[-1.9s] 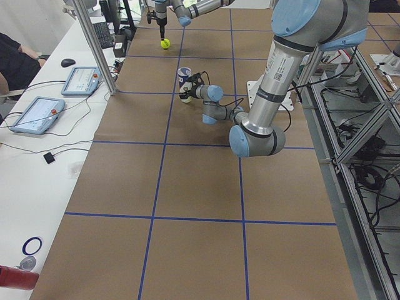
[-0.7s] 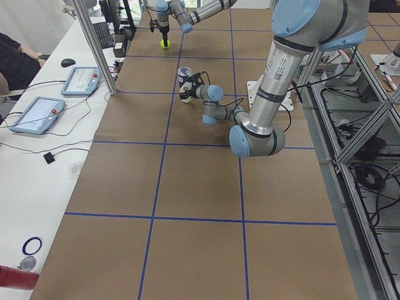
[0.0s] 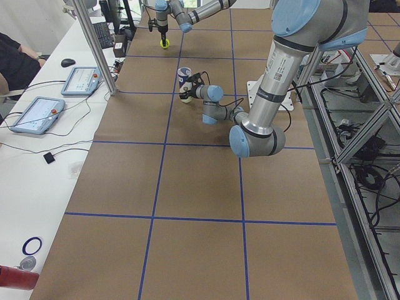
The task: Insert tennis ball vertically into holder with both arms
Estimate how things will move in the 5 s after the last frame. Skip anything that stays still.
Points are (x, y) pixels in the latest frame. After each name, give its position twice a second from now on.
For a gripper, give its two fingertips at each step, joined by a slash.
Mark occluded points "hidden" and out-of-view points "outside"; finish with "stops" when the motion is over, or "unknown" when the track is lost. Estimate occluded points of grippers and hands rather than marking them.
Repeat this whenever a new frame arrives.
yellow tennis ball: (164, 44) (154, 34) (153, 34) (153, 34) (163, 41) (173, 47) (177, 52) (180, 55) (182, 60) (184, 68) (185, 80)
robot's right gripper: (167, 50)/(166, 44) (156, 40)/(156, 35) (148, 36)/(150, 32) (153, 39)/(155, 36) (164, 44)/(167, 42) (173, 51)/(175, 50) (177, 56)/(179, 55) (178, 58)/(180, 57) (181, 63)/(183, 61) (184, 68)/(185, 65) (184, 68)/(186, 66)

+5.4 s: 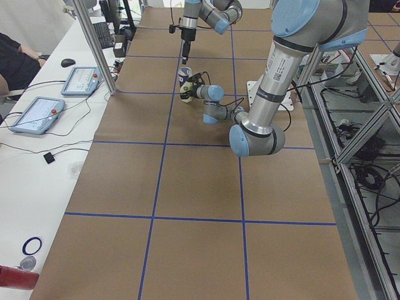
robot's left gripper: (181, 94)/(192, 88) (181, 94)/(192, 88) (181, 97)/(193, 91) (184, 102)/(195, 96) (185, 107)/(197, 101) (162, 122)/(174, 113) (146, 136)/(156, 123) (127, 161)/(141, 150) (120, 177)/(136, 166) (129, 187)/(143, 173) (137, 197)/(147, 178)
robot's right gripper: (184, 67)/(186, 64) (184, 66)/(186, 63) (182, 64)/(184, 61) (181, 63)/(183, 60) (177, 54)/(180, 52) (170, 33)/(173, 32) (171, 22)/(173, 20) (179, 19)/(178, 14) (186, 17)/(184, 11) (187, 18)/(185, 12) (187, 15)/(186, 10)

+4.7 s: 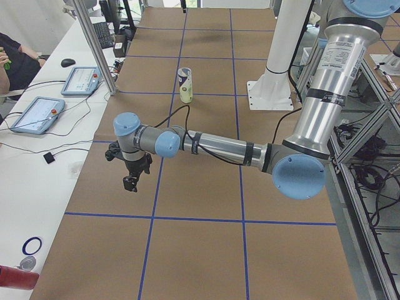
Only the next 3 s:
robot's left gripper: (134, 190)/(146, 174) (138, 201)/(148, 181) (148, 215)/(156, 194) stops
robot's right gripper: (187, 17)/(185, 12) (188, 14)/(187, 10) (193, 12)/(193, 8) (196, 10)/(197, 5) stops

